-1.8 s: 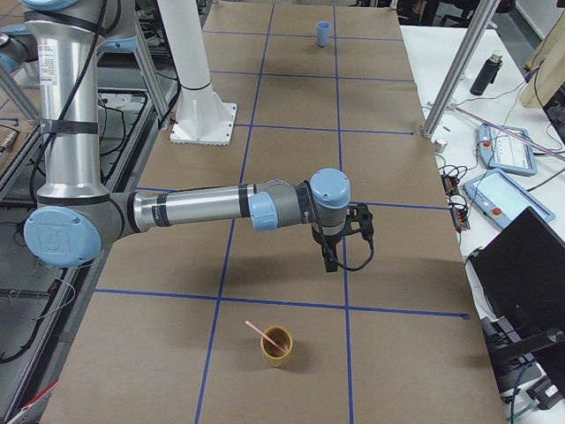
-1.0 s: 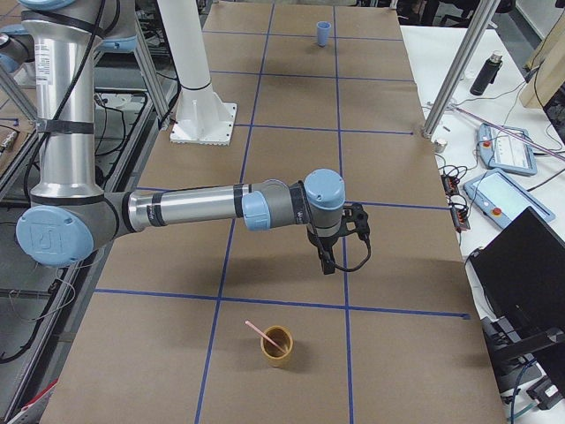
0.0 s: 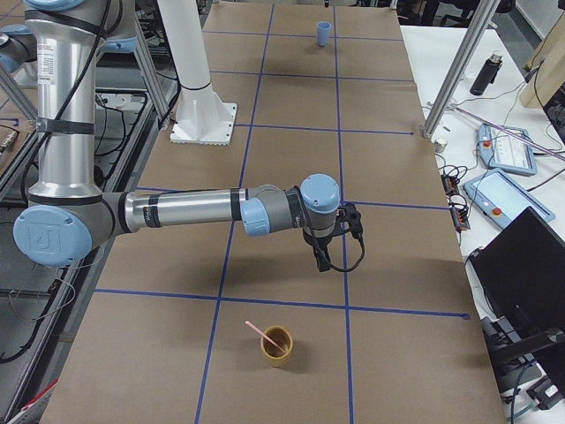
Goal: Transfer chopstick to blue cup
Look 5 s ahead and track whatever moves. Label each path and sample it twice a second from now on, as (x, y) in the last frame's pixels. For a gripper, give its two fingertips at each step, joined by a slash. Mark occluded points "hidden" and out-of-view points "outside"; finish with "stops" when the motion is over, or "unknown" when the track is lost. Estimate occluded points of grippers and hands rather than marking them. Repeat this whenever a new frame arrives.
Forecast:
blue cup: (323, 34) (323, 34) (323, 34) (323, 34) (324, 34) (327, 52) (331, 75) (322, 92) (310, 107) (301, 117) (301, 117)
robot's left gripper: (323, 6)/(322, 14) (326, 21)/(326, 28) (322, 25)/(321, 32) (319, 26)/(318, 32) (319, 32)/(319, 33) (330, 35)/(330, 35) (327, 67)/(327, 68) (306, 101)/(306, 101) (296, 109)/(296, 110) (293, 108)/(294, 112) (301, 72)/(306, 78)
robot's right gripper: (313, 237)/(321, 266) (313, 235)/(321, 263) (313, 235)/(320, 262) (311, 235)/(319, 262) (312, 235)/(319, 262) (312, 234)/(320, 261) (312, 234)/(319, 261) (311, 235)/(318, 262) (312, 233)/(319, 261) (313, 233)/(319, 261) (305, 243)/(310, 272)

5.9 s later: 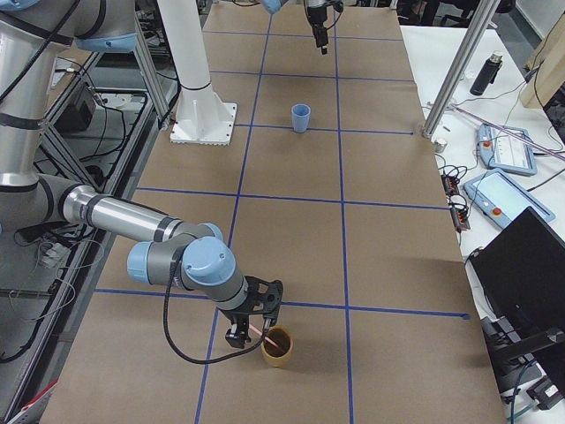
pink chopstick: (267, 337) (266, 337) (268, 333) (272, 327) (272, 317) (269, 305) (287, 239) (306, 169) (322, 106) (314, 96) (306, 88)
tan cup: (276, 345) (277, 346) (280, 345) (284, 344) (288, 343) stops
robot's left gripper: (315, 53)/(320, 59) (315, 53)/(320, 59) (315, 52)/(319, 59) (314, 52)/(319, 58) (313, 52)/(318, 58) (312, 54)/(317, 60) (318, 48)/(322, 54) (326, 36)/(327, 43) (333, 35)/(334, 43) stops
robot's right gripper: (257, 306)/(248, 340) (253, 319)/(245, 348) (252, 329)/(251, 335) (259, 320)/(259, 324) (260, 306)/(259, 310) (248, 294)/(247, 297) (269, 242)/(268, 245) (326, 156)/(325, 159) (314, 86)/(313, 88) (305, 65)/(304, 66) (302, 70)/(301, 72)

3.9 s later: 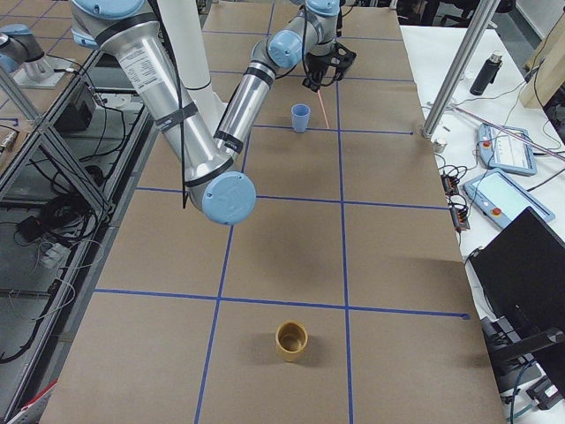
pink chopstick: (323, 108) (315, 97) (307, 87) (300, 95) (294, 103) stops
robot's left gripper: (333, 35)/(334, 42) (335, 37)/(336, 45) (335, 38)/(336, 46) (335, 38)/(336, 46) (335, 38)/(336, 46) (334, 38)/(336, 46) (335, 36)/(334, 44) (337, 21)/(334, 31) (337, 12)/(332, 21) (336, 12)/(331, 19) (331, 13)/(328, 20)
robot's right gripper: (317, 91)/(316, 93) (306, 65)/(305, 67) (302, 70)/(301, 71) (298, 77)/(297, 78) (293, 86)/(290, 89) (304, 81)/(294, 92) (321, 107)/(309, 124) (329, 168)/(326, 189) (327, 203)/(328, 228) (327, 209)/(331, 234) (326, 213)/(331, 239)

